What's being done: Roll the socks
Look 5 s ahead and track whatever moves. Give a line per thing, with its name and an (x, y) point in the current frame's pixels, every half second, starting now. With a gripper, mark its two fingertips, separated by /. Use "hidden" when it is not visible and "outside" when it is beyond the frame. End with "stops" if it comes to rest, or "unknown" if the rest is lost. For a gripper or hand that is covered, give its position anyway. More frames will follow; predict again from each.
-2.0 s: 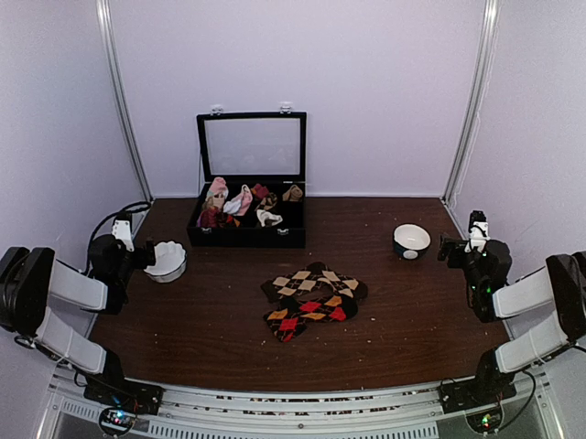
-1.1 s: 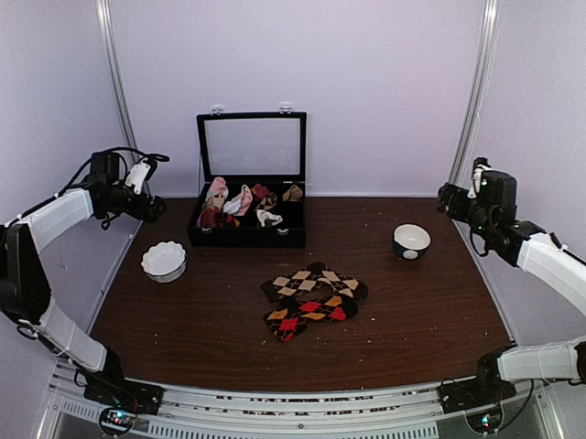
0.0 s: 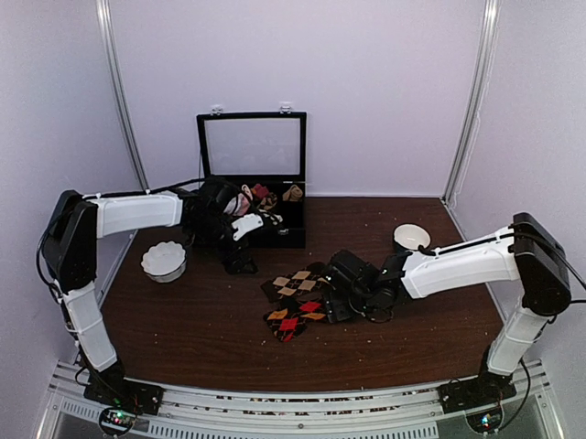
red and orange argyle sock: (309, 315) (310, 314) (346, 300) (356, 264) (349, 241) (353, 247) stops
brown and tan argyle sock: (314, 282) (314, 282) (312, 281) (305, 280) (297, 281) (297, 281) (297, 281) (297, 281) (297, 281) (297, 283) (298, 286)
robot's left gripper: (248, 246)/(256, 271) (257, 251)/(265, 275) (275, 258)/(282, 282) (266, 275)/(268, 283) (250, 286)/(252, 298) (221, 260)/(225, 278) (194, 249)/(202, 277) (189, 247)/(197, 275) (188, 250)/(196, 278) (198, 264)/(200, 293) (233, 283)/(225, 316)
robot's right gripper: (328, 307)/(356, 299) (344, 309)/(354, 307) (381, 292)/(384, 292) (371, 217)/(373, 217) (352, 197)/(365, 194) (301, 253)/(328, 231) (257, 300)/(274, 273) (251, 313)/(264, 293) (257, 313)/(267, 300) (267, 309)/(267, 309) (263, 319)/(263, 319)

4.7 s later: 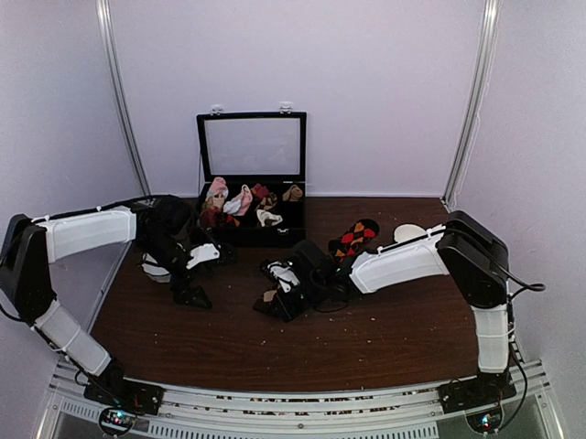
robot's left gripper: (214, 277)/(211, 307) (247, 293)/(236, 322) (262, 302)/(253, 323) (264, 308)/(257, 323) (261, 317)/(260, 318) (265, 318)/(265, 318) (266, 304)/(263, 311) (245, 282)/(242, 301) (239, 272)/(234, 297) (244, 295)/(235, 322) (270, 303)/(258, 329)
robot's right gripper: (269, 313)/(269, 313) (271, 320)/(271, 320) (274, 322)/(274, 322) (269, 315)/(269, 315) (283, 324)/(286, 325) (295, 325)/(304, 319) (293, 345)/(298, 328) (279, 327)/(283, 315) (284, 327)/(284, 326) (286, 321)/(286, 321) (280, 320)/(280, 320)

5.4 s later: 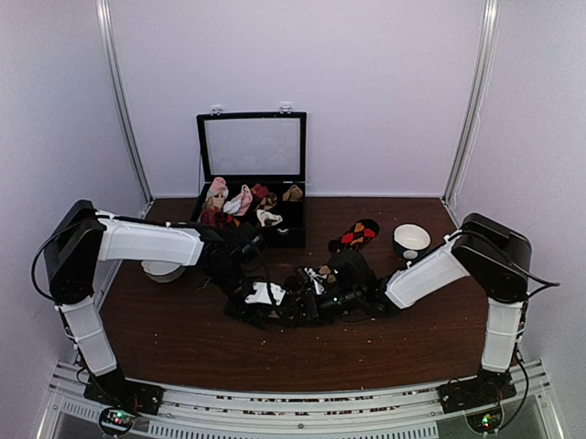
robot's left gripper: (269, 313)/(263, 327) (274, 318)/(271, 325) (278, 323)/(278, 323) (278, 329)/(278, 330) (280, 330)/(280, 330) (279, 331)/(278, 332) (268, 319)/(263, 332) (255, 305)/(247, 327) (277, 325)/(269, 339) (283, 321)/(278, 331) (281, 320)/(270, 340)
robot's right gripper: (284, 319)/(284, 319) (288, 324)/(288, 324) (292, 326)/(299, 326) (297, 343)/(304, 325) (291, 354)/(292, 337) (294, 337)/(294, 331) stops

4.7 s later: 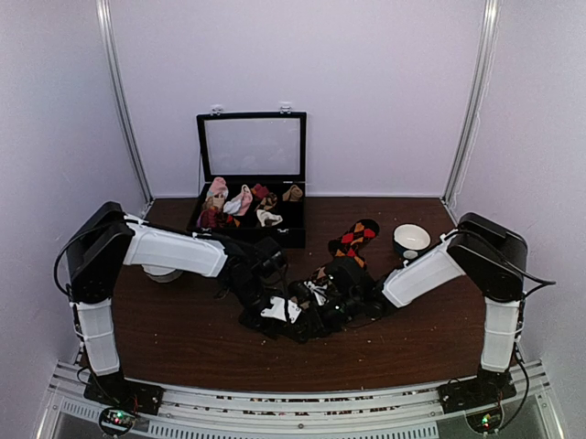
robot's left gripper: (283, 324)/(274, 337) (282, 318)/(272, 336) (281, 327)/(274, 339) (282, 327)/(282, 328) (283, 334)/(283, 334) (280, 346)/(279, 347) (279, 346)/(278, 346) (278, 344)/(278, 344) (260, 311)/(254, 325) (269, 314)/(262, 329) (280, 320)/(271, 337)
robot's right gripper: (292, 334)/(293, 334) (293, 334)/(293, 334) (293, 334)/(293, 334) (293, 333)/(295, 334) (313, 336)/(322, 330) (299, 365)/(302, 346) (287, 355)/(288, 342) (290, 350)/(290, 347) (295, 339)/(295, 339) (294, 337)/(294, 336) (293, 334)/(293, 334)

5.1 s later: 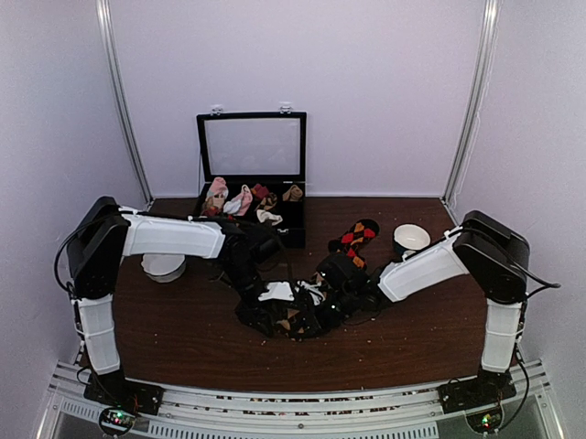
robot's left gripper: (281, 319)/(272, 336) (285, 328)/(280, 337) (286, 331)/(284, 335) (286, 332)/(284, 336) (288, 342)/(287, 342) (274, 344)/(274, 344) (278, 343)/(278, 343) (277, 342)/(277, 343) (277, 342)/(276, 343) (271, 323)/(262, 337) (254, 311)/(244, 332)
robot's right gripper: (293, 334)/(293, 334) (293, 334)/(294, 334) (295, 333)/(296, 333) (296, 334)/(298, 334) (308, 333)/(318, 331) (313, 356)/(319, 340) (290, 367)/(290, 347) (286, 350)/(285, 338) (284, 347)/(284, 339) (283, 344)/(283, 343) (288, 339)/(288, 339)

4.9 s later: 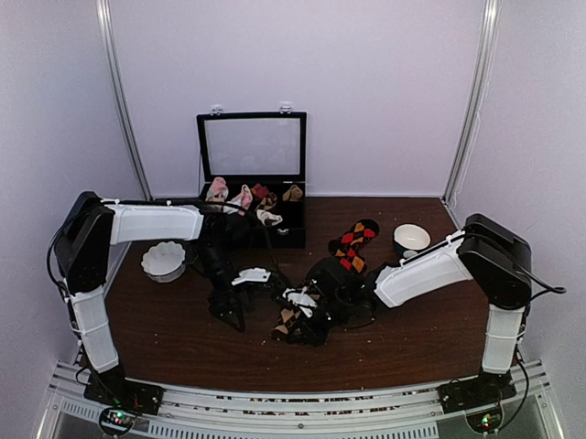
robot's left gripper: (253, 311)/(243, 331) (280, 322)/(269, 341) (284, 327)/(279, 336) (287, 332)/(286, 333) (274, 330)/(274, 331) (275, 330)/(275, 331) (275, 330)/(275, 330) (269, 322)/(265, 333) (256, 306)/(248, 324) (277, 316)/(266, 334) (279, 324)/(271, 338)
robot's right gripper: (288, 340)/(288, 339) (290, 335)/(290, 335) (291, 334)/(292, 334) (301, 329)/(308, 328) (319, 355)/(326, 343) (297, 357)/(299, 341) (285, 340)/(286, 330) (287, 329)/(287, 329) (294, 328)/(294, 328) (288, 332)/(288, 332) (284, 331)/(284, 331)

